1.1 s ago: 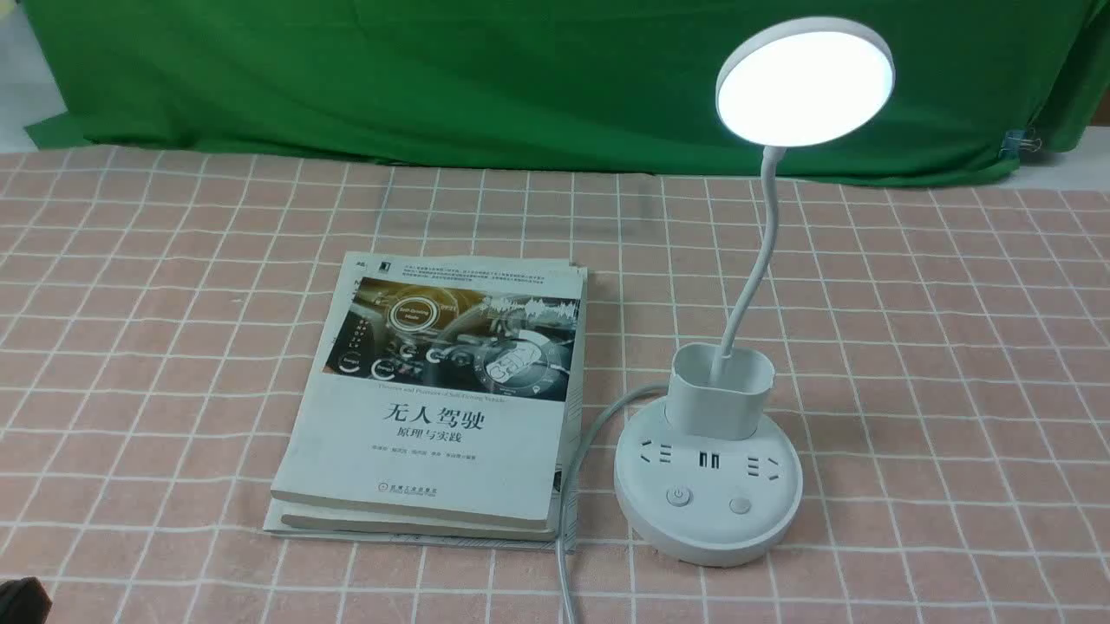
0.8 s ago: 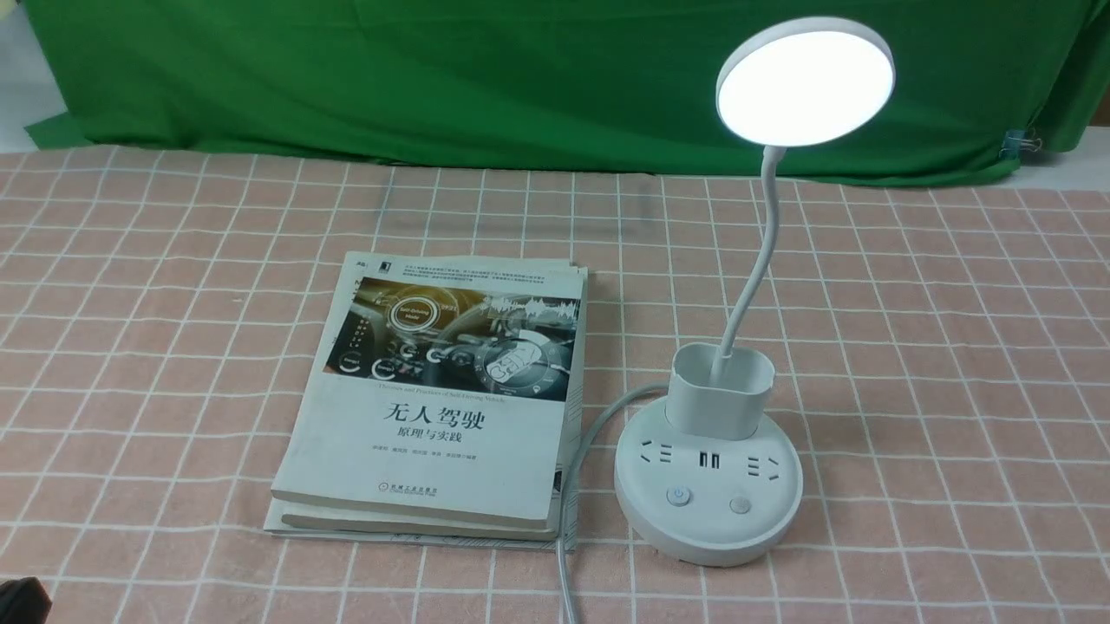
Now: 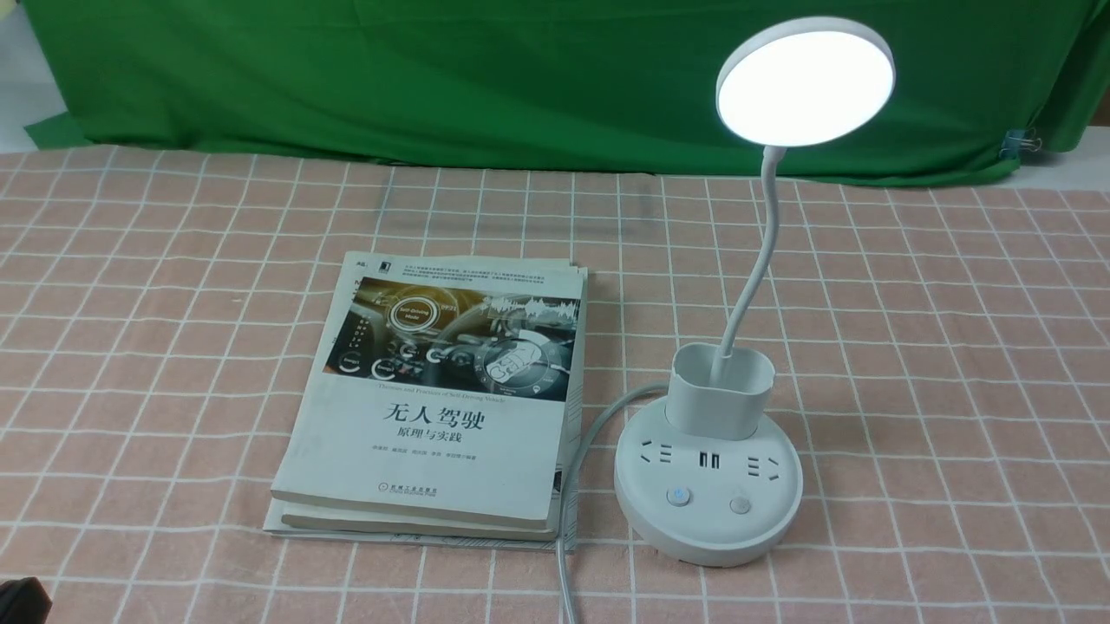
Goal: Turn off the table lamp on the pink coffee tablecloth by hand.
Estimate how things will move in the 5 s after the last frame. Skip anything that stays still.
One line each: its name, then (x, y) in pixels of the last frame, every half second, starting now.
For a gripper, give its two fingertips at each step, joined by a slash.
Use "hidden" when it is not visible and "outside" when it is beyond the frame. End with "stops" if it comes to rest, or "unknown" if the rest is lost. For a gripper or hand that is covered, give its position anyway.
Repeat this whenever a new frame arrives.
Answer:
robot's right gripper: outside outside outside (981, 519)/(988, 518) (755, 459)/(760, 457) (711, 450)/(716, 448) (710, 455)/(716, 454) (708, 465)/(713, 464) (712, 428)/(718, 426) (781, 435)/(787, 433) (894, 395)/(905, 390)

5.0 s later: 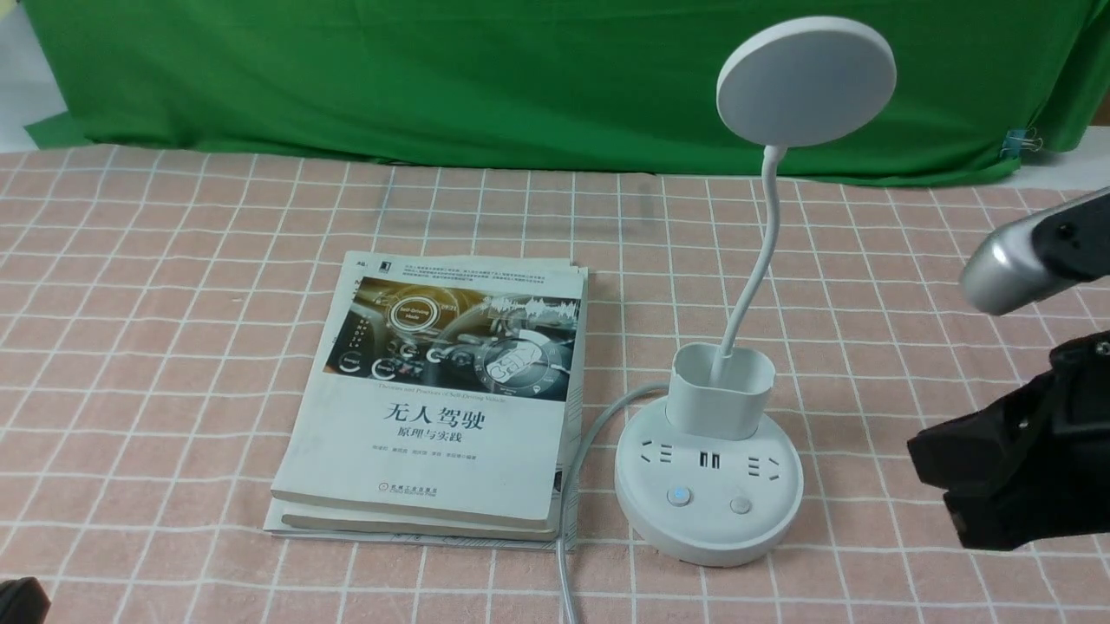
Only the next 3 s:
robot's right gripper: (890, 401)/(901, 396) (1071, 423)/(1077, 422) outside outside outside stops

